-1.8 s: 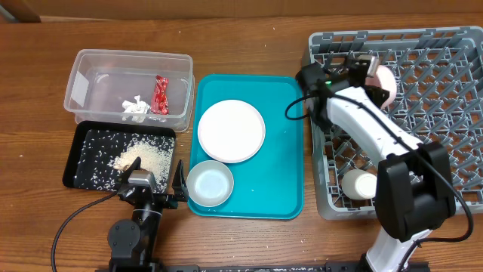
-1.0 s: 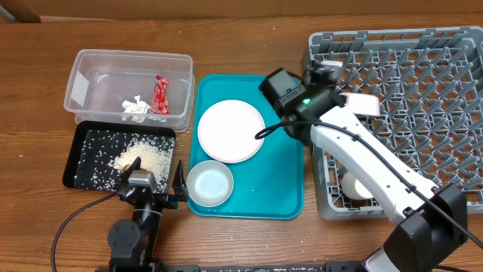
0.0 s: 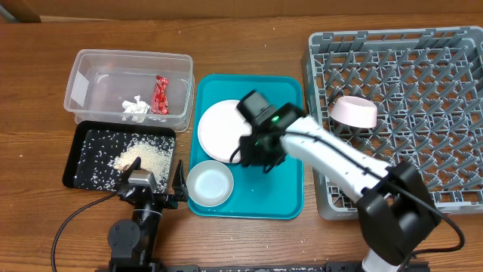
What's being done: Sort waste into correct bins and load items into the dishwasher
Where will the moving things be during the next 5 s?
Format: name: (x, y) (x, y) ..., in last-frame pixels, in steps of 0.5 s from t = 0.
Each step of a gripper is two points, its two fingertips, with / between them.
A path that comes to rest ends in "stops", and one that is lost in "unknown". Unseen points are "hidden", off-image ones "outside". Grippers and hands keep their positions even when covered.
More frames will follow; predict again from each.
light grey bowl: (210, 184) (211, 182) (229, 165) (310, 84) (448, 71) (434, 78) (420, 86) (410, 90) (399, 93) (388, 96) (375, 90)
robot's right gripper: (241, 163)/(258, 162) (235, 177)/(239, 177) (240, 181)/(241, 181) (344, 101)/(344, 101) (442, 97)/(442, 97) (419, 106)/(419, 106) (417, 98)/(417, 98) (421, 98)/(421, 98) (409, 100)/(409, 100) (372, 102)/(389, 103) (342, 98)/(364, 99)

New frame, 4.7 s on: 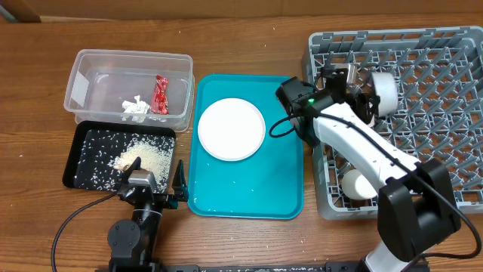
light grey bowl: (383, 94) (372, 89) (372, 89) (372, 89) hidden (372, 89) (372, 89) hidden (373, 89) stops
pale pink plate: (232, 129) (232, 129) (232, 129) (245, 114) (342, 63) (436, 47) (439, 73) (417, 94) (423, 97) stops
robot's right gripper: (360, 100)/(379, 100) (289, 103)/(314, 100) (258, 131)/(274, 133) (271, 137)/(271, 137) (380, 77)/(380, 77) (457, 78)/(457, 78) (451, 80)/(452, 80) (414, 80)/(435, 81) (349, 72)/(390, 76) (290, 138)/(341, 121) (298, 152)/(348, 133)

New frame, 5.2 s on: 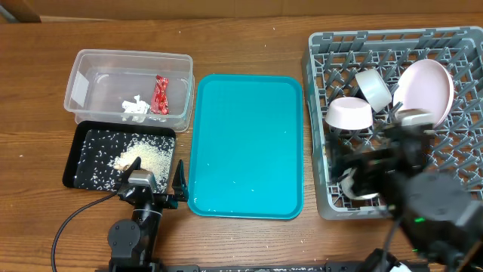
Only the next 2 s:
robot's right gripper: (330, 132)/(382, 124) (380, 119)/(434, 113) (354, 144)/(400, 136) (344, 153)/(386, 144) (341, 156)/(381, 148)

